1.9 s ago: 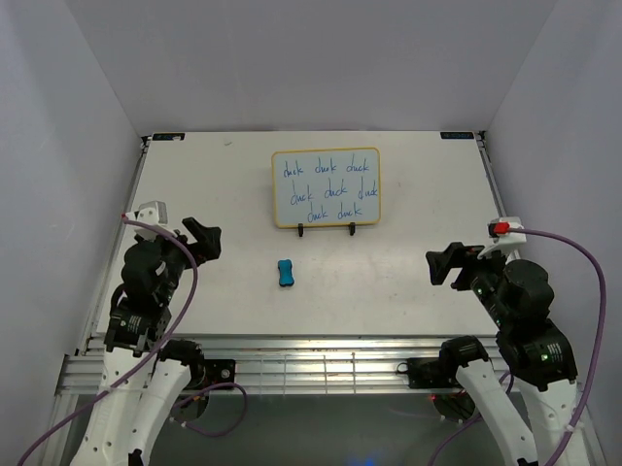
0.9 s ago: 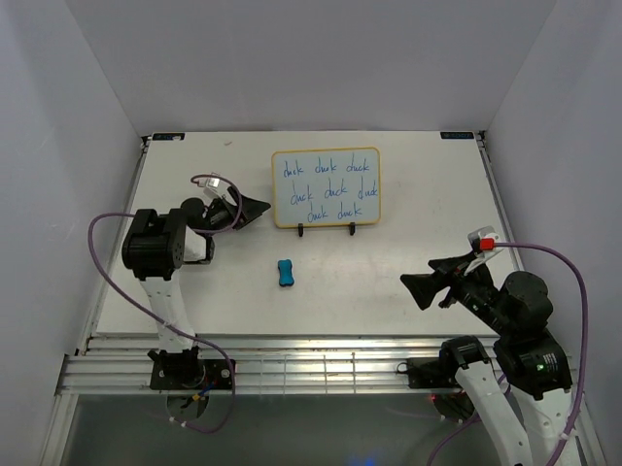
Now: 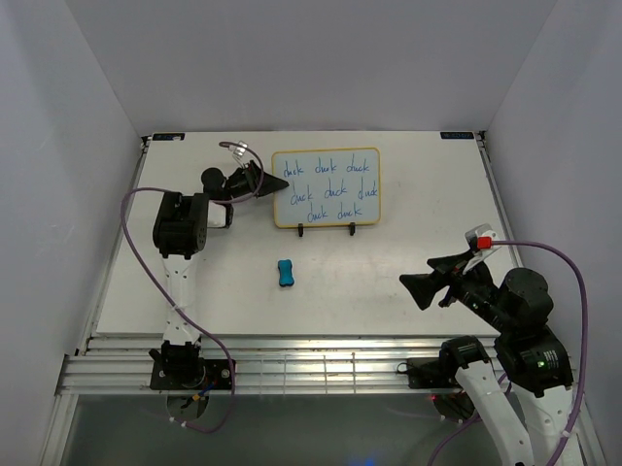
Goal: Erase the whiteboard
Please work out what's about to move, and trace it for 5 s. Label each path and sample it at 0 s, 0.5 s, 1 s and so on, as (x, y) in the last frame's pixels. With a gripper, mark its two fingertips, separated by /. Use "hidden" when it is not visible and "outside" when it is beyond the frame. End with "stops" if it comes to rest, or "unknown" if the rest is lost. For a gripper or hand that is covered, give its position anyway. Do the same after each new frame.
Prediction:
yellow-framed whiteboard: (326, 187) (326, 187) (326, 187) (328, 176) (315, 157) (256, 159) (180, 207) (174, 226) (179, 239) (182, 242) (183, 244)
robot's left gripper: (285, 184)/(287, 183) (288, 189)/(289, 188) (290, 186)/(290, 186) (290, 183)/(290, 183) (287, 149)/(287, 149) (207, 164)/(208, 164) (162, 221)/(163, 220) (155, 241)/(157, 240) (167, 247)/(169, 246) (172, 250)/(173, 250) (172, 251)/(174, 250)
robot's right gripper: (401, 274)/(426, 259) (401, 274)/(427, 259) (401, 274)/(427, 259) (401, 274)/(427, 259) (400, 273)/(426, 260) (377, 276)/(397, 272) (354, 272)/(380, 269) (286, 267)/(313, 259) (277, 284)/(303, 273) (276, 278)/(298, 269) (280, 275)/(291, 270)

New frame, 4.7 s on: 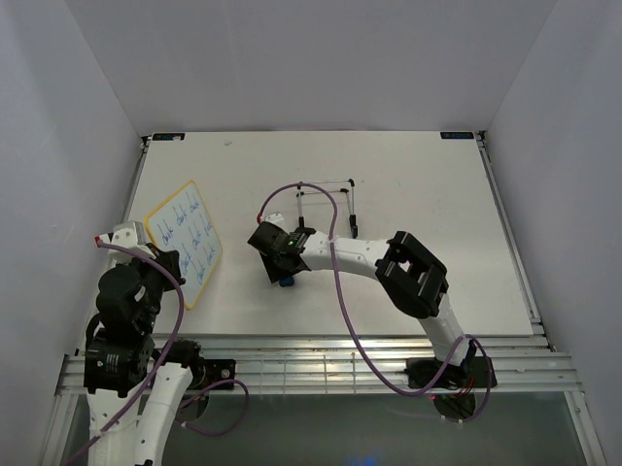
yellow-framed whiteboard: (183, 244) (184, 244) (239, 247) (293, 265) (310, 275) (313, 278) (313, 279) (313, 282) (312, 281) stops
blue bone-shaped eraser: (286, 273) (288, 273) hidden (319, 261) (289, 255) (281, 254) (286, 253) hidden hidden hidden hidden
robot's left gripper: (172, 251)/(174, 250) (173, 251)/(175, 250) (220, 249)/(222, 249) (265, 263)/(265, 263) (272, 268)/(273, 268) stops
robot's right gripper: (277, 275)/(293, 268) (282, 275)/(291, 271) (321, 257)/(331, 253) (321, 260)/(329, 254) (283, 252)/(290, 244) (274, 256)/(282, 247) (285, 255)/(293, 247) (267, 257)/(273, 247) (321, 250)/(328, 243) (257, 250)/(264, 242) (282, 233)/(289, 226)

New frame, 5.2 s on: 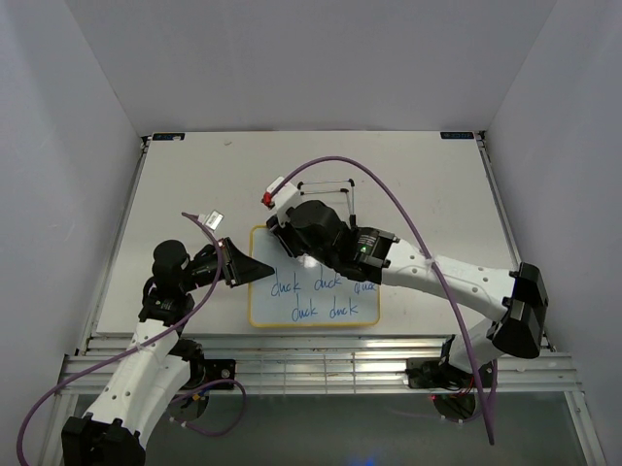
yellow-framed whiteboard: (314, 277) (315, 282) (311, 272) (314, 270) (313, 272) (314, 272) (314, 275) (310, 274) (309, 268) stops
blue bone-shaped eraser: hidden (266, 252) (338, 246) (294, 243) (320, 235) (297, 232) (289, 242) (357, 255) (349, 251) (357, 237) (345, 231)
robot's right gripper: (276, 233)/(284, 225) (260, 252)/(268, 245) (335, 246)/(343, 242) (287, 243)/(295, 237) (338, 233)/(346, 230) (280, 234)/(288, 229) (279, 237)/(287, 232) (359, 263)/(367, 261) (335, 251)/(343, 248) (349, 244)/(358, 241) (354, 227)/(362, 225)

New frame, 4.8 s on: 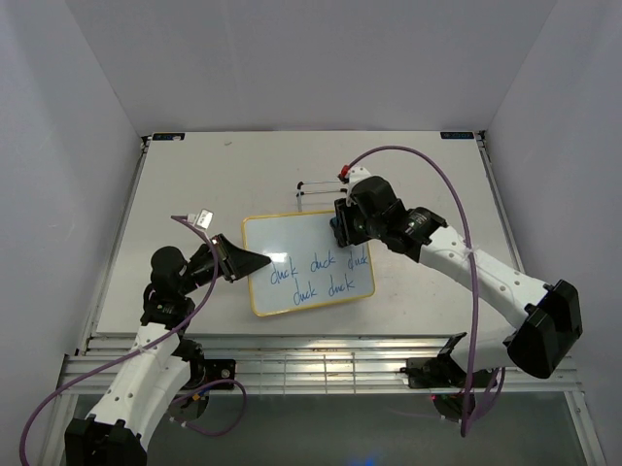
yellow-framed whiteboard: (308, 261) (308, 266) (307, 270) (305, 265) (304, 258) (304, 255) stops
blue bone-shaped eraser: (339, 231) (357, 231) (362, 243) (335, 253) (334, 259) (281, 281) (314, 273) (298, 267) (320, 264) (316, 262) hidden
robot's right gripper: (338, 232)/(346, 229) (352, 232)/(361, 229) (358, 243)/(367, 241) (314, 262)/(321, 257) (312, 263)/(321, 259) (267, 285)/(275, 278) (351, 259)/(360, 256) (293, 267)/(301, 262) (336, 259)/(344, 256) (314, 264)/(322, 260) (276, 265)/(285, 259)

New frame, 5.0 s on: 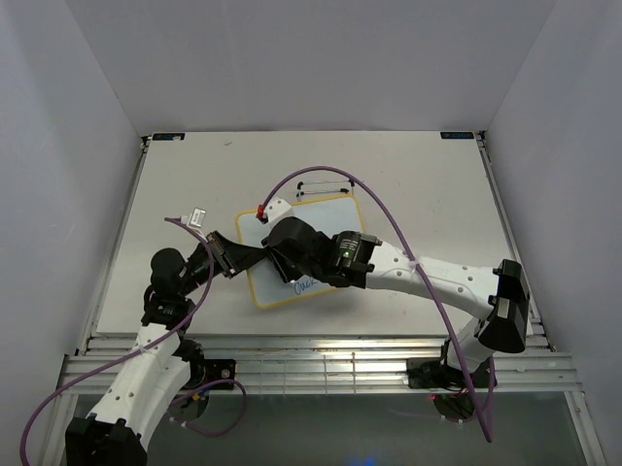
blue bone-shaped eraser: hidden hidden hidden hidden hidden hidden hidden hidden hidden (333, 246) (354, 233)
robot's right gripper: (277, 265)/(285, 259) (276, 281)/(285, 275) (286, 261)/(295, 256) (275, 257)/(284, 251) (290, 277)/(298, 271) (280, 268)/(288, 261) (279, 253)/(287, 247) (275, 248)/(283, 242) (353, 264)/(361, 261) (328, 248)/(335, 244) (354, 232)/(363, 230)

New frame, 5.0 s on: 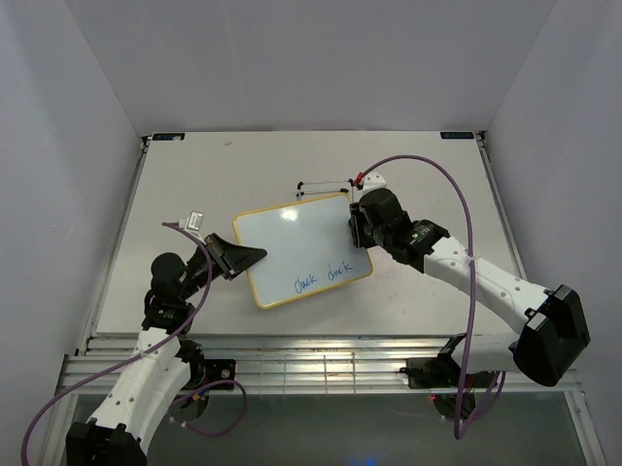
blue bone-shaped eraser: (356, 232) (336, 240) (364, 232) (364, 247) (363, 247) (361, 214) (321, 240) (291, 256) (308, 276) (314, 287) (331, 273)
robot's left gripper: (265, 250)/(266, 250) (267, 251)/(267, 251) (267, 252)/(268, 252) (269, 255)/(269, 255) (268, 252)/(268, 252) (268, 250)/(268, 249) (269, 252)/(269, 251) (270, 255)/(271, 255) (270, 263)/(270, 263) (266, 258)/(267, 257) (266, 257)/(266, 257)
robot's right gripper: (353, 232)/(362, 230) (317, 244)/(324, 240) (363, 231)/(371, 229) (360, 248)/(368, 246) (359, 247)/(367, 244) (358, 213)/(366, 210) (322, 238)/(329, 233) (286, 256)/(294, 250) (288, 302)/(295, 296) (323, 282)/(331, 279) (315, 276)/(323, 272)

